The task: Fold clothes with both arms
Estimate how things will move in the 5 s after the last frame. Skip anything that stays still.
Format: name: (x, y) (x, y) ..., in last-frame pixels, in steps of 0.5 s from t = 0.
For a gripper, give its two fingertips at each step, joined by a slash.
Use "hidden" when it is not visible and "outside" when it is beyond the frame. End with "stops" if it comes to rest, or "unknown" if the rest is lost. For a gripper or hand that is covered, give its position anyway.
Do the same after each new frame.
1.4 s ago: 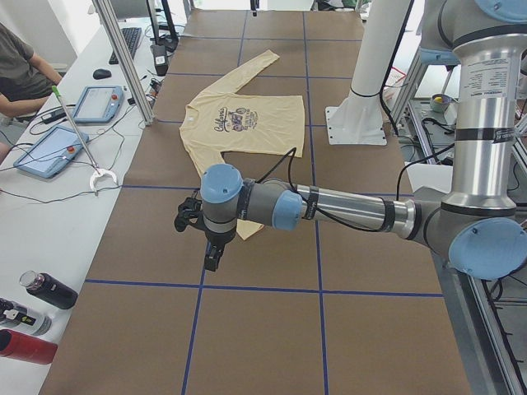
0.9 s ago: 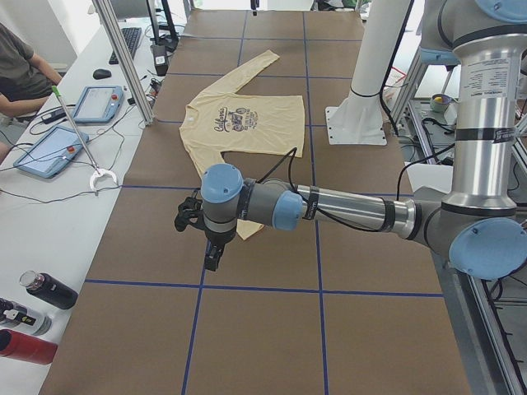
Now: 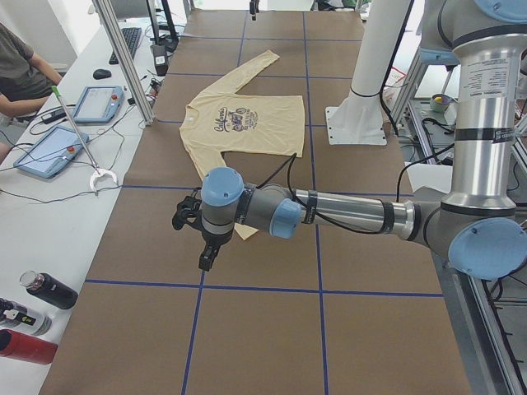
robot's right gripper: (255, 21)/(258, 14) (257, 37)/(262, 31) (262, 47)/(266, 42) (265, 52)/(269, 46) (267, 53)/(270, 48) (268, 54)/(270, 50) (269, 52)/(269, 51) (262, 43)/(262, 43) (240, 50)/(240, 50) (219, 69)/(220, 68) (206, 74)/(206, 74)

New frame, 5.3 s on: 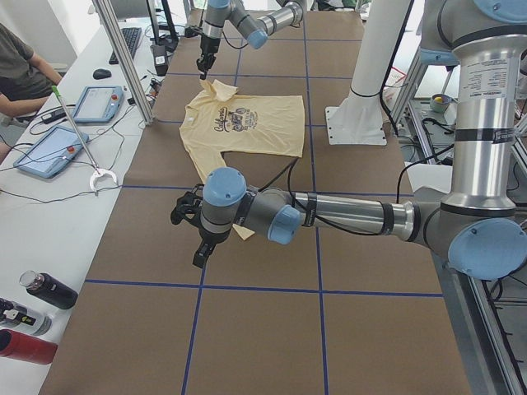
robot's left gripper: (202, 262)/(217, 236) (202, 262)/(217, 236) (203, 264)/(218, 238) (203, 265)/(218, 239) (203, 265)/(218, 239) (200, 264)/(216, 238) (198, 251)/(210, 227) (224, 243)/(232, 221) (235, 244)/(241, 224) (237, 244)/(242, 228) (241, 243)/(245, 230)
robot's right gripper: (203, 80)/(203, 80) (209, 92)/(209, 92) (218, 100)/(218, 100) (226, 106)/(226, 106) (230, 112)/(231, 111) (226, 115)/(230, 112) (225, 97)/(231, 93) (228, 79)/(235, 75) (233, 69)/(241, 64) stops

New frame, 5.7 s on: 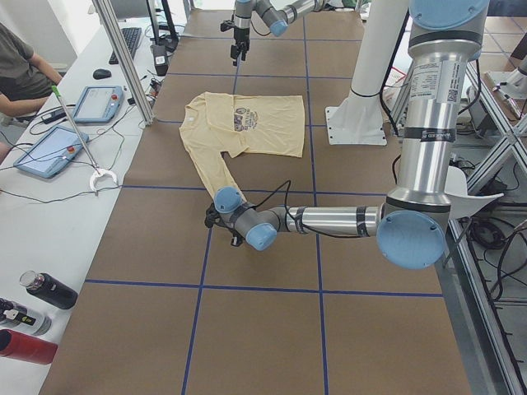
robot's left gripper: (243, 238)/(245, 234) (244, 232)/(244, 232) (242, 193)/(242, 192) (228, 128)/(228, 128) (226, 97)/(226, 97) (233, 81)/(233, 81) (242, 75)/(242, 75) (246, 74)/(246, 74) (249, 75)/(249, 75) (250, 75)/(250, 74) (246, 79)/(247, 68)
robot's right gripper: (236, 66)/(243, 61) (236, 66)/(243, 61) (235, 65)/(243, 60) (236, 60)/(242, 55) (236, 56)/(242, 50) stops

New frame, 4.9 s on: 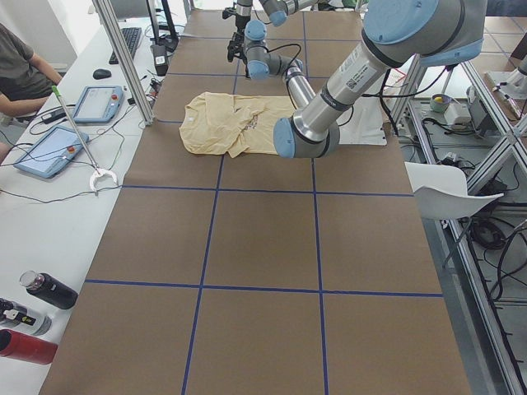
robot's left gripper: (248, 78)/(249, 71) (242, 87)/(245, 70) (243, 102)/(246, 85) (244, 108)/(247, 91) (244, 108)/(247, 91) (244, 108)/(247, 91) (244, 109)/(247, 91) (245, 110)/(247, 93) (245, 111)/(247, 94) (245, 111)/(247, 94) (263, 125)/(260, 108)
robot's right gripper: (237, 53)/(244, 47) (243, 59)/(251, 54) (271, 79)/(280, 74) (294, 93)/(303, 89) (297, 95)/(306, 91) (298, 96)/(306, 92) (298, 97)/(306, 93) (299, 99)/(306, 95) (299, 98)/(304, 96) (300, 95)/(300, 95) (299, 90)/(299, 90)

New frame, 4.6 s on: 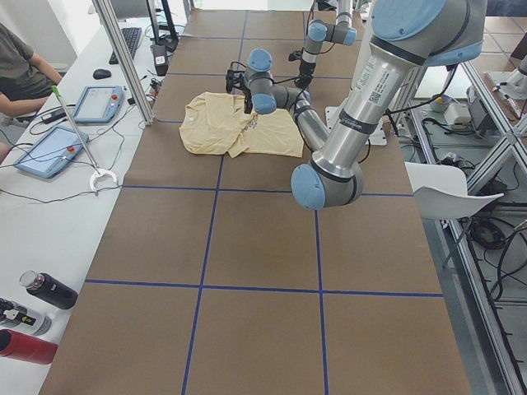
robot's left gripper: (246, 112)/(247, 94) (268, 129)/(264, 112) (294, 150)/(287, 135) (304, 157)/(298, 146) (304, 157)/(299, 148) (303, 158)/(299, 149) (303, 157)/(299, 150) (302, 157)/(299, 151) (302, 157)/(298, 151) (301, 158)/(298, 152) (300, 153)/(300, 153)

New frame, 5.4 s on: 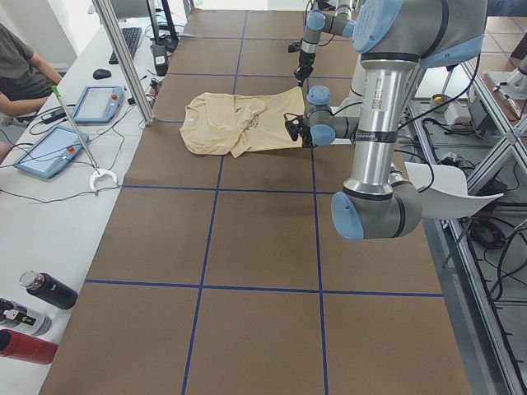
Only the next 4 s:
yellow long-sleeve shirt: (242, 122) (250, 121) (246, 122) (240, 124) (236, 124) (232, 124) (228, 123) stops
robot's left gripper: (304, 147)/(304, 146) (314, 137)/(314, 137) (310, 126)/(310, 126) (277, 126)/(277, 126) (253, 130)/(253, 130) (230, 134)/(230, 134) (213, 139)/(213, 138) (205, 145)/(205, 145) (202, 148)/(202, 148)
robot's right gripper: (300, 87)/(300, 87) (308, 81)/(308, 81) (301, 75)/(301, 75) (277, 72)/(277, 72) (256, 70)/(256, 70) (235, 75)/(235, 75) (220, 78)/(220, 78) (216, 80)/(216, 80) (216, 86)/(216, 86)

